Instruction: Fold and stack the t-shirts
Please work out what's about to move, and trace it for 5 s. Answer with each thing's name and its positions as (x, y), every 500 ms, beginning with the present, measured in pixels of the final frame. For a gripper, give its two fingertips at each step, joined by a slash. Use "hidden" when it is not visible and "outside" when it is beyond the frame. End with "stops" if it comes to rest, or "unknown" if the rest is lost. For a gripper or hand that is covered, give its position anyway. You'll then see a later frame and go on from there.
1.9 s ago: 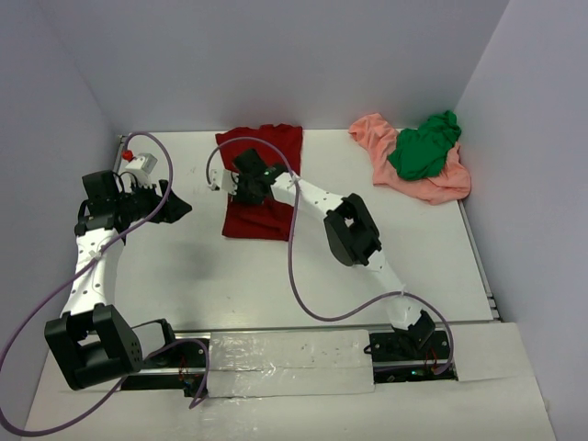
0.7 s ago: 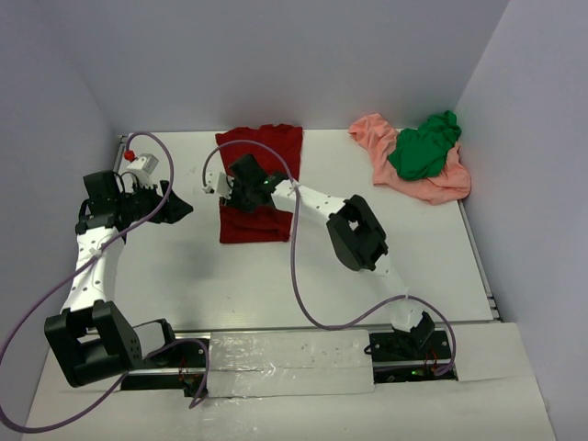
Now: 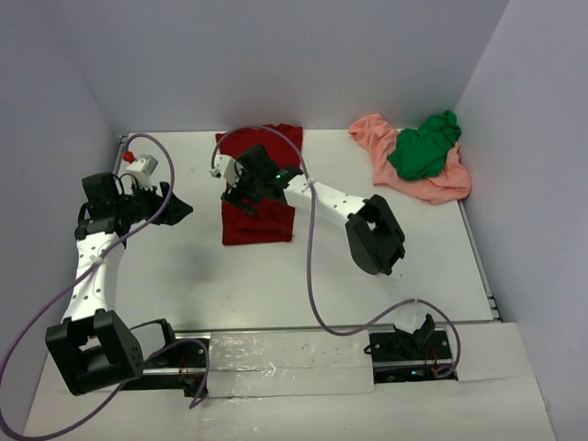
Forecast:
robot's right gripper: (239, 207)/(248, 183) (236, 225)/(245, 202) (255, 241)/(263, 222) (256, 239)/(262, 221) (255, 234)/(261, 217) (255, 233)/(261, 214) (253, 230)/(259, 213) (253, 231)/(258, 217) (251, 233)/(257, 218) (252, 234)/(256, 220) (254, 238)/(257, 227)

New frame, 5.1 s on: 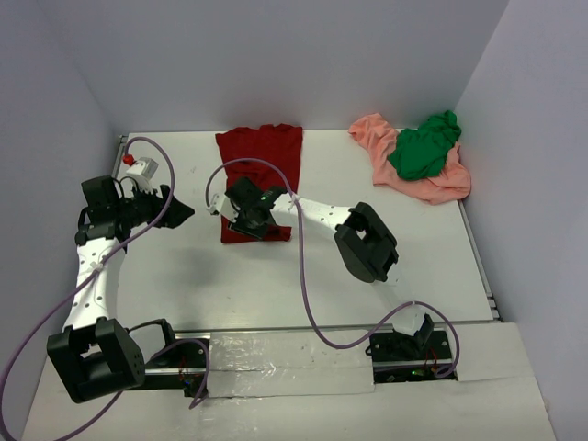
robot's right gripper: (253, 237)/(257, 227) (256, 229)/(256, 227) (255, 232)/(258, 222) (256, 227)/(260, 216) (257, 227)/(261, 215) (256, 226)/(260, 213) (256, 223)/(260, 211) (258, 230)/(262, 219) (260, 226)/(260, 225) (267, 203)/(267, 203) (276, 188)/(276, 188)

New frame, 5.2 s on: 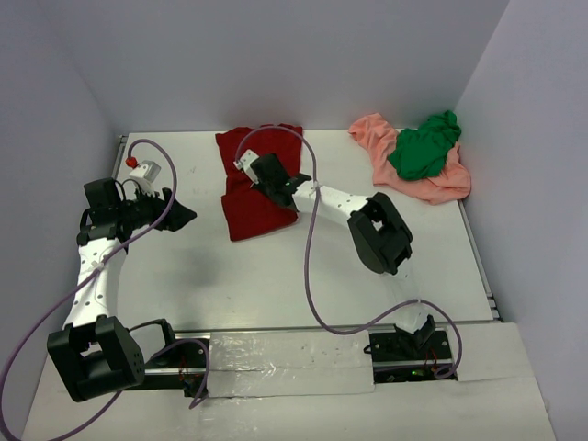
dark red t-shirt: (261, 179) (261, 180) (261, 180) (261, 180) (261, 181) (262, 183) (265, 220) (266, 240) (265, 232) (268, 221) (268, 220)
robot's right gripper: (278, 189)/(279, 187) (293, 201)/(309, 186) (267, 210)/(280, 189) (272, 241)/(272, 218) (270, 231)/(269, 212) (266, 229)/(266, 228) (267, 280)/(267, 279) (270, 316)/(270, 316) (260, 221)/(261, 221) (272, 189)/(272, 188) (271, 199)/(281, 177)

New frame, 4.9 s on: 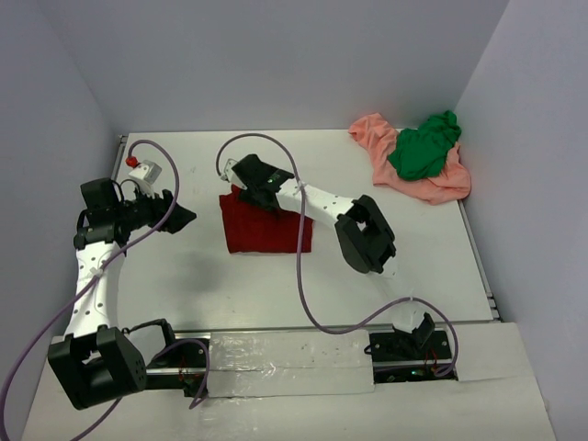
dark red t-shirt: (268, 220) (268, 220) (291, 193) (295, 189) (295, 188) (291, 194) (278, 221) (268, 236) stops
robot's left gripper: (180, 208)/(196, 214) (180, 209)/(197, 215) (180, 209)/(197, 216) (181, 209)/(197, 216) (177, 205)/(195, 211) (166, 195)/(187, 202) (165, 194)/(186, 199) (165, 190)/(182, 194) (228, 208)/(228, 208) (263, 242)/(265, 243) (276, 235)/(283, 239)
robot's right gripper: (270, 198)/(279, 176) (274, 205)/(283, 184) (304, 165)/(317, 149) (296, 158)/(301, 154) (291, 185)/(291, 185) (289, 208)/(289, 208) (250, 259)/(250, 259) (235, 249)/(238, 239) (313, 150)/(344, 137) (344, 141)/(378, 132) (350, 140)/(384, 132)

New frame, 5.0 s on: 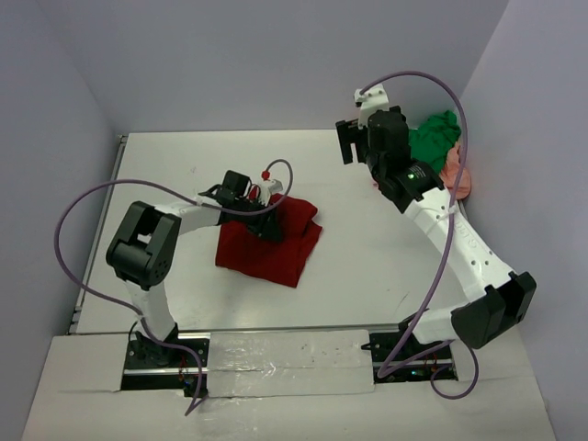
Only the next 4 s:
dark red t-shirt: (268, 236) (246, 206) (199, 188) (177, 185) (177, 185) (177, 182) (171, 157) stops
robot's left gripper: (276, 236)/(283, 240) (267, 202)/(276, 204) (172, 179)/(182, 177) (159, 150)/(169, 148) (167, 166)/(167, 166) (182, 216)/(182, 216) (173, 181)/(173, 181) (168, 193)/(184, 187) (160, 157)/(183, 159)
robot's right gripper: (349, 141)/(383, 132) (377, 128)/(415, 123) (377, 129)/(415, 124) (375, 130)/(412, 125) (361, 144)/(395, 137) (361, 146)/(395, 139) (365, 144)/(399, 137) (354, 149)/(387, 141) (341, 177)/(370, 167)

